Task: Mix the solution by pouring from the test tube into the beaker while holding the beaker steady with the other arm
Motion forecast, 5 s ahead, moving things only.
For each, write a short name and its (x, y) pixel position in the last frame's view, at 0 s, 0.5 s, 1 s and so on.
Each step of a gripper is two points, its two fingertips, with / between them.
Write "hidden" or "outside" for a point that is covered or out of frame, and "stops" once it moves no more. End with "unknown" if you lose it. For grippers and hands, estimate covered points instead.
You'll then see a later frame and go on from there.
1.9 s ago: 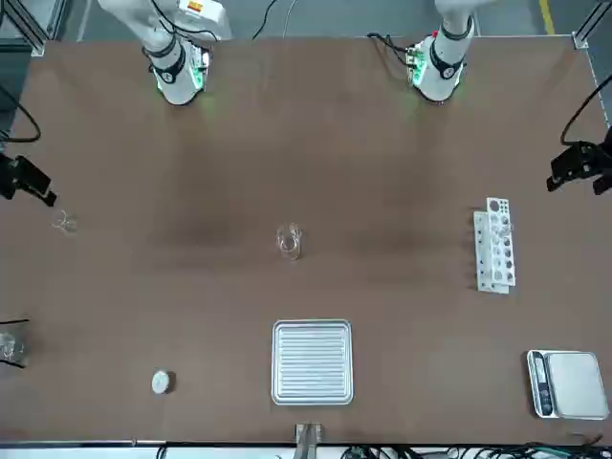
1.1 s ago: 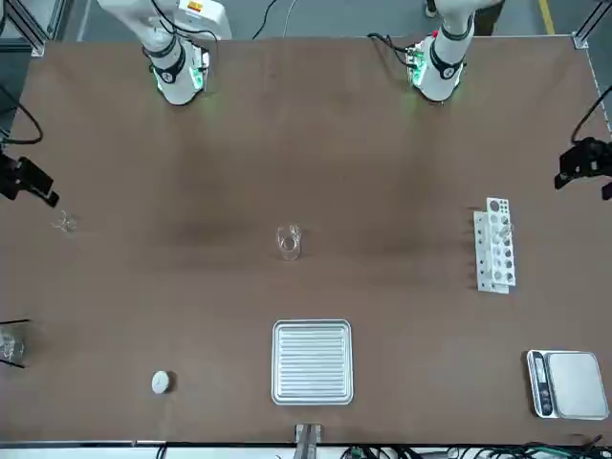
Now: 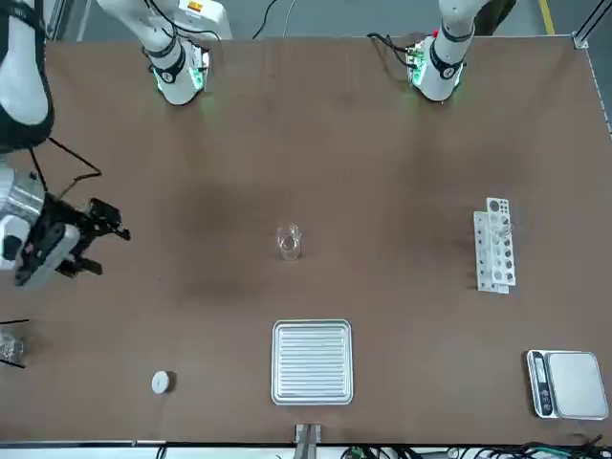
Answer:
left gripper: (129, 238)/(101, 273) (165, 249)/(150, 289) (199, 252)/(192, 295) (229, 245)/(224, 285) (256, 236)/(253, 274) (270, 229)/(266, 266) (276, 229)/(272, 265) (277, 230)/(272, 266) (279, 228)/(275, 265) (281, 226)/(277, 263) (284, 224)/(283, 261)
right gripper: outside outside (566, 190)/(573, 237) (541, 194)/(545, 236) (522, 201)/(526, 240) (507, 215)/(514, 251) (502, 225)/(505, 255) (496, 227)/(500, 254) (493, 227)/(496, 250) stops

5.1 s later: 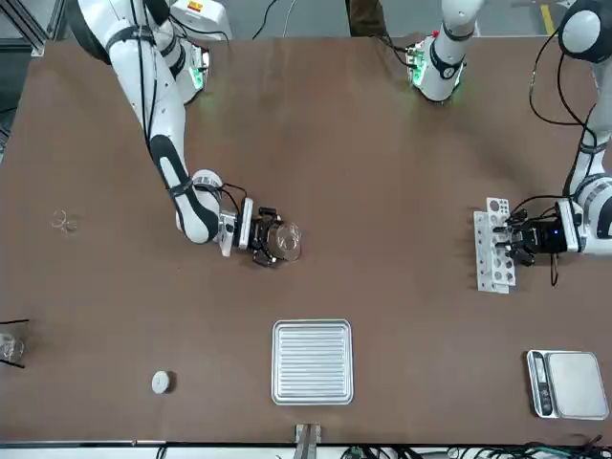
glass test tube: (500, 234) (500, 234) (500, 234) (500, 234) (500, 234) (504, 233) (507, 231) (512, 229) (513, 229) (514, 231) (496, 239)
left gripper: (285, 223)/(284, 260) (288, 220)/(287, 258) (289, 221)/(289, 256) (290, 223)/(290, 254) stops
right gripper: (493, 229)/(495, 245) (493, 230)/(495, 244) (494, 231)/(495, 243) (494, 231)/(495, 243) (495, 231)/(496, 242) (501, 229)/(502, 239) (504, 225)/(506, 236) (510, 221)/(511, 231) (511, 220)/(512, 231) (512, 220)/(512, 231) (493, 227)/(493, 239)

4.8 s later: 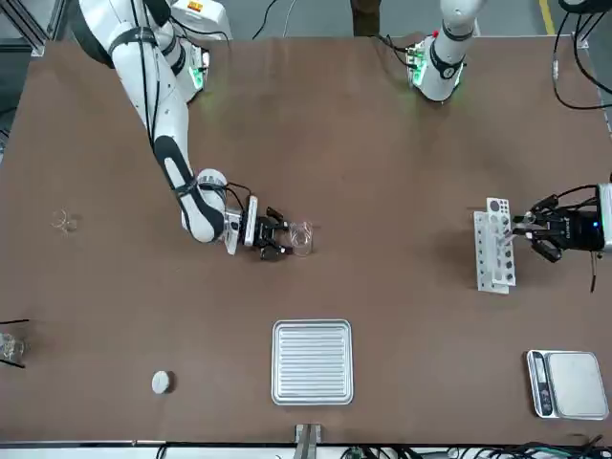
glass test tube: (514, 231) (468, 251) (419, 260) (372, 252) (353, 240) (338, 235) (330, 232) stops
right gripper: (513, 220)/(513, 231) (464, 238)/(463, 250) (412, 249)/(412, 260) (364, 246)/(364, 258) (344, 234)/(344, 246) (327, 229)/(327, 241) (318, 227)/(319, 238) (315, 227)/(316, 238) stops

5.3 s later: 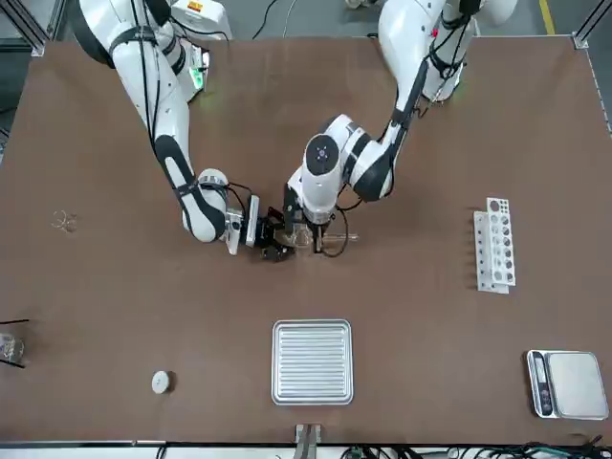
glass test tube: (332, 237) (332, 238) (333, 238) (336, 235) (337, 233) (336, 231) (336, 229) (346, 232) (381, 247) (434, 265) (477, 259)
left gripper: (293, 228)/(295, 251) (293, 228)/(295, 251) (293, 228)/(295, 251) (293, 228)/(295, 251) (293, 228)/(295, 251) (293, 228)/(295, 251) (293, 228)/(295, 251) (293, 228)/(295, 251) (293, 226)/(295, 256) (291, 229)/(288, 266) (275, 244)/(266, 280)
right gripper: (315, 231)/(316, 243) (315, 232)/(315, 244) (315, 232)/(315, 243) (317, 230)/(317, 242) (317, 228)/(317, 240) (316, 226)/(316, 237) (316, 224)/(316, 236) (325, 228)/(326, 239) (360, 243)/(361, 255) (411, 260)/(412, 272) (459, 251)/(459, 263)

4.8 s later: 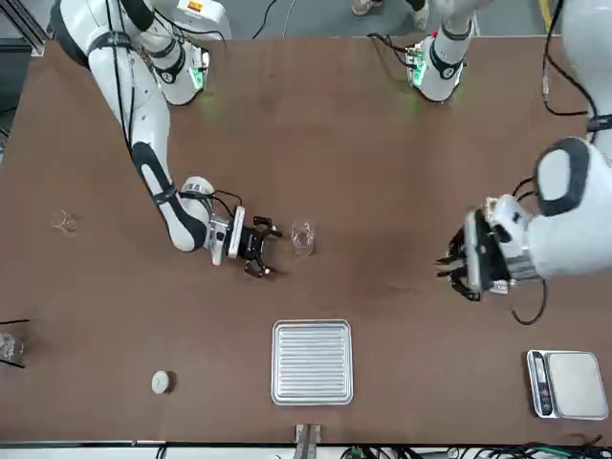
glass test tube: (460, 269) (497, 246) (516, 229) (524, 232) (521, 235) (514, 231) (514, 230) (512, 229) (510, 229) stops
left gripper: (285, 236)/(277, 272) (261, 254)/(250, 292) (242, 267)/(229, 306) (230, 286)/(214, 326) (218, 297)/(198, 337) (203, 307)/(176, 336) (193, 306)/(163, 328) (187, 297)/(155, 318) (160, 271)/(126, 290) (133, 245)/(96, 261) (108, 218)/(68, 231)
right gripper: (436, 262)/(437, 274) (486, 235)/(486, 247) (513, 215)/(514, 227) (526, 219)/(527, 230) (522, 221)/(524, 232) (514, 218)/(516, 229) (514, 218)/(516, 229) (513, 216)/(514, 227) (509, 218)/(511, 228) (506, 220)/(508, 230) (503, 221)/(504, 232)

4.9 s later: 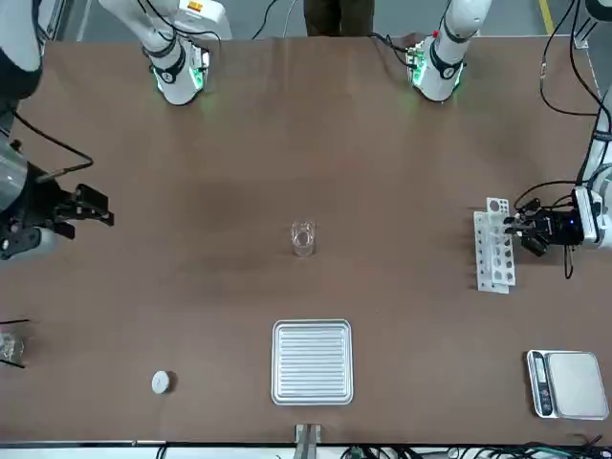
left gripper: (112, 225)/(73, 238) (91, 190)/(48, 200) (71, 156)/(24, 163) (69, 158)/(23, 163) (68, 160)/(22, 163) (67, 162)/(21, 163) stops
right gripper: (504, 221)/(505, 231) (502, 224)/(503, 234) (499, 227)/(500, 237) (498, 227)/(499, 240) (497, 227)/(499, 243) (495, 227)/(498, 246) (515, 217)/(522, 251) (552, 200)/(562, 242) (561, 181)/(573, 231) (529, 175)/(546, 229) (514, 189)/(549, 225)

